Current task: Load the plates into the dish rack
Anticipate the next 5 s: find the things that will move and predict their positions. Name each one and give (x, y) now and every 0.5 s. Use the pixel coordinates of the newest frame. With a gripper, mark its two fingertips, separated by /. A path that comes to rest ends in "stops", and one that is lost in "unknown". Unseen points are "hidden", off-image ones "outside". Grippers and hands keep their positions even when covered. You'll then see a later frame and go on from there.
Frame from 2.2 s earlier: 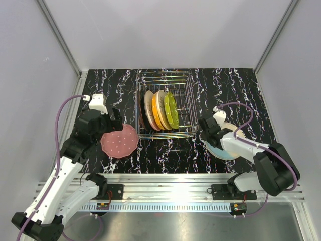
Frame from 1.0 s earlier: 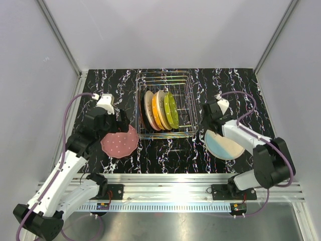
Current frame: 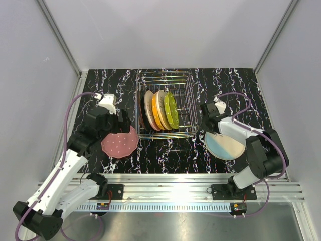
blue and cream plate: (225, 142) (224, 142) (224, 141) (224, 141) (224, 141) (221, 133) (218, 125) stops
robot's right gripper: (203, 127)/(210, 129) (207, 129)/(208, 129) (205, 126)/(205, 126) (206, 124)/(221, 132) (204, 126)/(218, 134) (199, 114)/(212, 121) (199, 103)/(211, 110) (206, 106)/(215, 111) (197, 127)/(205, 129) (199, 129)/(204, 130) (201, 129)/(202, 129)

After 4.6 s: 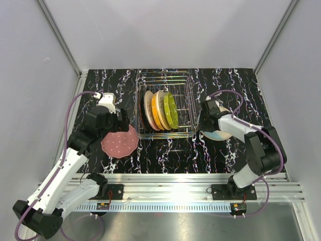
blue and cream plate: (217, 123) (217, 123) (218, 122) (218, 122) (222, 122) stops
robot's right gripper: (199, 129)/(204, 130) (201, 129)/(202, 129) (200, 129)/(204, 129) (201, 128)/(205, 129) (207, 126)/(210, 127) (207, 125)/(209, 125) (206, 117)/(206, 117) (205, 121)/(208, 122) (206, 123)/(208, 123) (206, 122)/(207, 122) (205, 121)/(206, 121)

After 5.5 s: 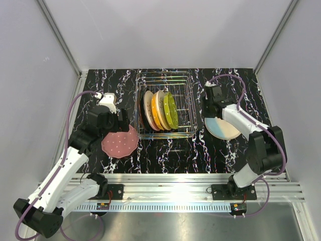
robot's right gripper: (203, 115)/(205, 115) (205, 122)/(208, 122) (206, 121)/(206, 121) (200, 118)/(200, 118) (198, 117)/(202, 118) (198, 118)/(208, 119) (200, 124)/(211, 124) (200, 125)/(211, 125) (203, 123)/(204, 123) (201, 123)/(201, 123) (201, 117)/(201, 117)

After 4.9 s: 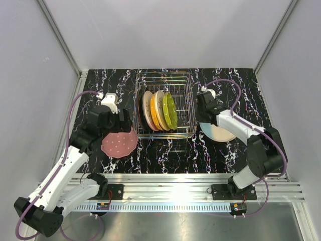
blue and cream plate: (218, 125) (219, 124) (220, 122) (221, 121) (218, 123) (215, 124) (211, 125) stops
robot's left gripper: (114, 121)/(132, 122) (130, 123)/(147, 125) (166, 132)/(182, 137) (191, 129)/(207, 134) (199, 129)/(215, 134) (195, 127)/(212, 132) (161, 108)/(180, 113) (120, 105)/(141, 108) (116, 109)/(137, 112) stops
robot's right gripper: (200, 119)/(200, 119) (202, 116)/(202, 116) (205, 112)/(205, 112) (210, 109)/(210, 109) (213, 105)/(213, 105) (222, 108)/(229, 115) (213, 125)/(221, 135) (200, 137)/(209, 149) (203, 131)/(208, 145) (206, 137)/(207, 139) (210, 138)/(210, 138)

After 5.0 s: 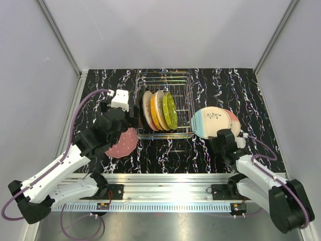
blue and cream plate: (211, 123) (217, 123) (222, 120) (211, 110) (201, 99) (191, 96) (187, 93) (181, 91) (178, 97) (167, 104) (172, 98)
robot's left gripper: (115, 109)/(136, 112) (122, 112)/(142, 116) (138, 115)/(156, 119) (157, 111)/(173, 114) (163, 113)/(178, 116) (165, 106)/(181, 108) (161, 99)/(176, 97) (166, 93)/(171, 92) (166, 96)/(168, 96) (154, 104)/(156, 103) (162, 94)/(164, 93)
robot's right gripper: (210, 138)/(210, 138) (218, 138)/(218, 138) (223, 136)/(223, 136) (224, 120)/(224, 120) (211, 117)/(211, 117) (204, 115)/(204, 115) (199, 112)/(199, 112) (194, 111)/(194, 111) (187, 108)/(191, 114) (191, 116)/(202, 118) (193, 119)/(209, 114)

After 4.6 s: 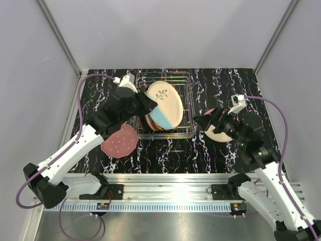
blue and cream plate: (165, 105) (174, 96) (182, 97) (183, 103) (185, 104) (187, 103) (188, 102) (180, 103) (179, 108) (177, 110) (174, 110)
robot's left gripper: (155, 104)/(156, 103) (164, 94)/(166, 93) (172, 96)/(174, 94) (174, 98)/(176, 97) (174, 97)/(185, 90) (137, 67)/(153, 60) (100, 101)/(121, 98) (88, 116)/(109, 112) stops
robot's right gripper: (194, 117)/(206, 117) (191, 119)/(208, 112) (175, 122)/(191, 109) (180, 113)/(183, 111) (183, 114)/(185, 112) (188, 114)/(191, 113) (188, 111)/(190, 111) (179, 107)/(181, 107) (177, 111)/(179, 111) (170, 108)/(179, 108) (173, 105)/(184, 105)

